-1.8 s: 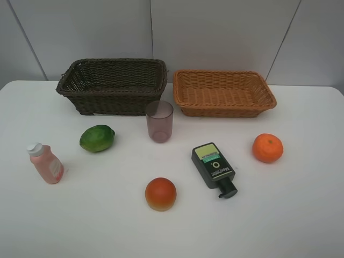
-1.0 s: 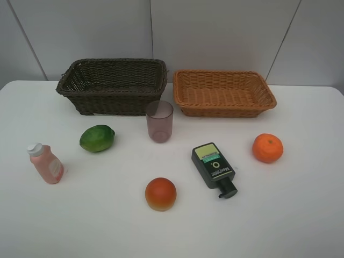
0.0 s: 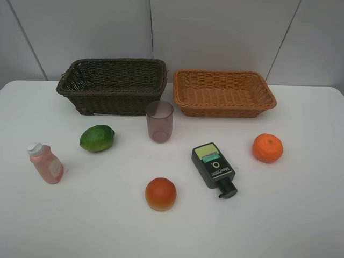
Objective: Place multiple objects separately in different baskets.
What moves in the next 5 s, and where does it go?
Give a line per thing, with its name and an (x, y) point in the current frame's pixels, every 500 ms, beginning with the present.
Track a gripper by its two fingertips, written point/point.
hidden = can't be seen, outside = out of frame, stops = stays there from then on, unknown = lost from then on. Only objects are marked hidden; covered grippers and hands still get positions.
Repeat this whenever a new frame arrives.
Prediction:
orange tangerine: (268, 148) (268, 148) (268, 148) (268, 148) (268, 148) (268, 148) (267, 148) (267, 148) (271, 136) (260, 110) (238, 81)
black robot gripper: outside (318, 123)/(343, 126) (298, 124)/(333, 127) (267, 128)/(308, 131) (253, 135)/(292, 138) (249, 145)/(287, 146) (247, 153)/(282, 154) (250, 153)/(281, 153) (253, 142)/(285, 141) (243, 116)/(274, 115) (224, 87)/(251, 86)

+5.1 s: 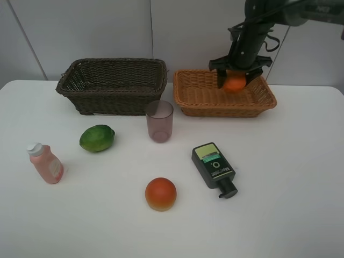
orange tangerine: (234, 81) (229, 89) (223, 91) stops
black robot gripper: (220, 88)/(246, 86) (216, 94)/(241, 92) (212, 94)/(242, 89) (211, 87)/(245, 78) (204, 115)/(240, 104) (204, 144)/(239, 132) (203, 162)/(238, 150) (199, 161)/(234, 150) (195, 169)/(230, 156) (197, 173)/(229, 161) (200, 173)/(228, 161)

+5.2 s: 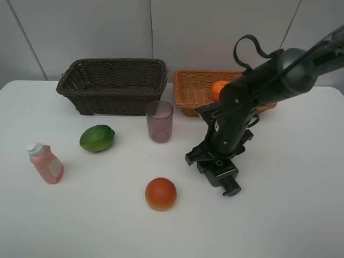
black pump bottle with green label: (217, 167) (218, 165) (196, 115) (175, 65) (153, 29) (132, 34) (136, 48) (141, 62) (140, 72) (120, 76) (110, 85)
black robot gripper: (202, 173)/(228, 161) (202, 171)/(229, 159) (181, 119)/(208, 110) (160, 66)/(186, 60) (139, 28)/(164, 25) (118, 37)/(141, 34) (124, 52)/(145, 48) (129, 67)/(149, 62) (130, 75)/(149, 70) (125, 65)/(142, 56) (153, 74)/(173, 62)

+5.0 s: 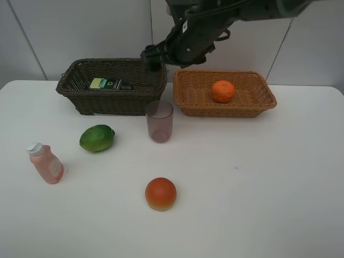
black robot gripper: (152, 71)/(172, 59) (166, 115)/(179, 97) (180, 160)/(185, 136) (185, 188)/(186, 160) (178, 197)/(178, 168) (171, 205)/(170, 176) (168, 214)/(166, 184) (169, 217)/(166, 186) (167, 212)/(165, 187) (167, 211)/(165, 188) (166, 204)/(165, 180)

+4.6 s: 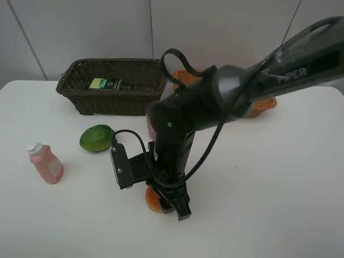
round golden-brown bun: (161, 197) (161, 187) (161, 178) (166, 163) (195, 130) (224, 96) (247, 70) (244, 87) (252, 94) (252, 91) (254, 95)
black robot gripper: (167, 211)/(165, 188) (166, 202)/(165, 178) (165, 193)/(165, 168) (169, 178)/(171, 154) (192, 141)/(203, 124) (215, 104)/(234, 93) (235, 75)/(261, 71) (233, 90)/(257, 88) (230, 90)/(263, 88) (233, 90)/(271, 89) (297, 90)/(331, 92)

